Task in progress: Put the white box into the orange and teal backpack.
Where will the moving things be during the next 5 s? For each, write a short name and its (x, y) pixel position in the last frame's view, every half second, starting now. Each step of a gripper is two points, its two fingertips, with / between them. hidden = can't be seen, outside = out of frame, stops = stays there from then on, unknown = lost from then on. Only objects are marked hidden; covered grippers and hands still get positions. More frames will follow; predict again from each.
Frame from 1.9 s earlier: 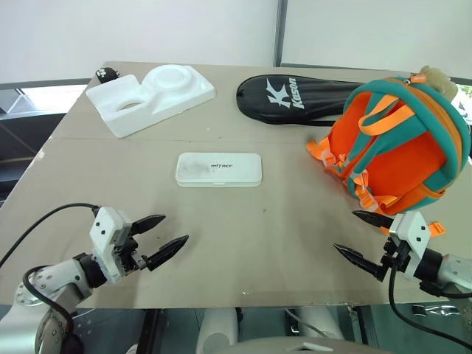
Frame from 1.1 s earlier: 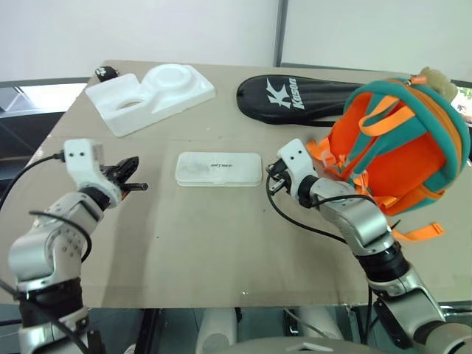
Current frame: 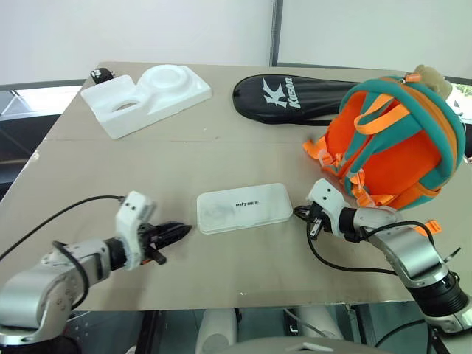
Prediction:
white flat box: (245, 209) (245, 209) (230, 209) (229, 192) (230, 158) (217, 123) (173, 110) (142, 123) (190, 143) hidden hidden
orange and teal backpack: (397, 145) (397, 145) (397, 145) (397, 145) (394, 142) (388, 136) (308, 141) (293, 151) (298, 156) (296, 158) (303, 159)
beige plush zipper charm: (437, 85) (437, 85) (437, 85) (437, 85) (437, 84) (437, 84) (294, 81) (272, 89) (282, 90) (279, 84) (290, 89)
left gripper: (192, 226)/(187, 228) (192, 220)/(185, 222) (212, 213)/(205, 217) (220, 195)/(214, 199) (221, 163)/(217, 168) (212, 129)/(210, 136) (172, 118)/(171, 125) (138, 137)/(136, 145) (185, 158)/(181, 161) (257, 152)/(254, 157) (239, 101)/(230, 88)
right gripper: (294, 209)/(293, 212) (291, 198)/(290, 201) (277, 197)/(276, 200) (334, 183)/(312, 196) (368, 146)/(339, 155) (342, 91)/(332, 97) (291, 131)/(289, 136) (284, 167)/(283, 170) (286, 180)/(285, 183) (283, 177)/(281, 180) (291, 179)/(290, 182)

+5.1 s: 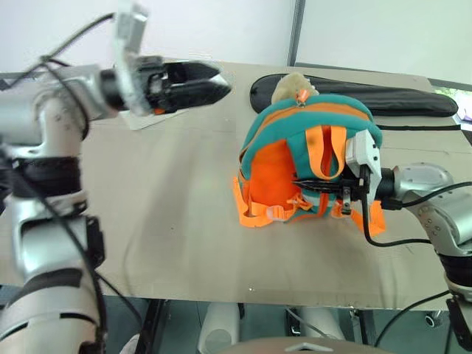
orange and teal backpack: (305, 159) (298, 169) (295, 162) (285, 148) (275, 135) (264, 129) (280, 123) (281, 122) (292, 119) (297, 119) (301, 118)
beige plush zipper charm: (294, 91) (286, 100) (277, 81) (241, 72) (203, 89) (202, 39) (208, 93) (214, 132) (218, 59) (230, 46) (221, 72)
left gripper: (231, 88)/(221, 71) (282, 77)/(277, 98) (269, 59)/(267, 71) (232, 51)/(231, 59) (191, 74)/(191, 82) (179, 15)/(180, 18) (197, 79)/(195, 88) (201, 132)/(199, 139) (201, 53)/(201, 61) (214, 39)/(214, 47) (206, 67)/(206, 74)
right gripper: (294, 180)/(292, 183) (293, 196)/(292, 199) (297, 178)/(295, 181) (301, 143)/(300, 148) (308, 110)/(307, 114) (297, 102)/(296, 106) (306, 91)/(305, 96) (314, 90)/(312, 95) (324, 98)/(322, 103) (328, 106)/(326, 111) (337, 100)/(336, 105)

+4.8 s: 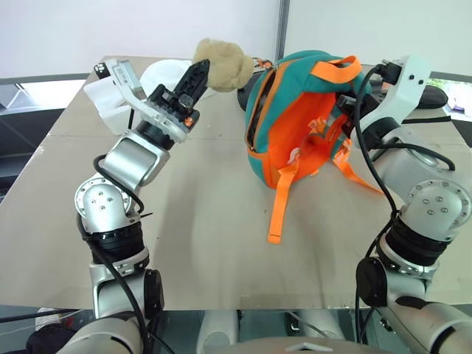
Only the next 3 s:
orange and teal backpack: (302, 118) (299, 119) (299, 129) (303, 128) (299, 128) (298, 130) (305, 128)
beige plush zipper charm: (223, 66) (217, 83) (218, 76) (223, 82) (218, 73) (192, 111) (221, 159)
left gripper: (209, 60)/(209, 67) (203, 78)/(203, 85) (206, 72)/(205, 78) (212, 77)/(211, 83) (205, 69)/(204, 75) (181, 108)/(181, 114) (215, 157)/(214, 162)
right gripper: (338, 100)/(336, 105) (337, 101)/(336, 106) (278, 150)/(284, 155) (284, 108)/(291, 116) (278, 97)/(282, 101) (288, 89)/(289, 95) (309, 78)/(310, 84)

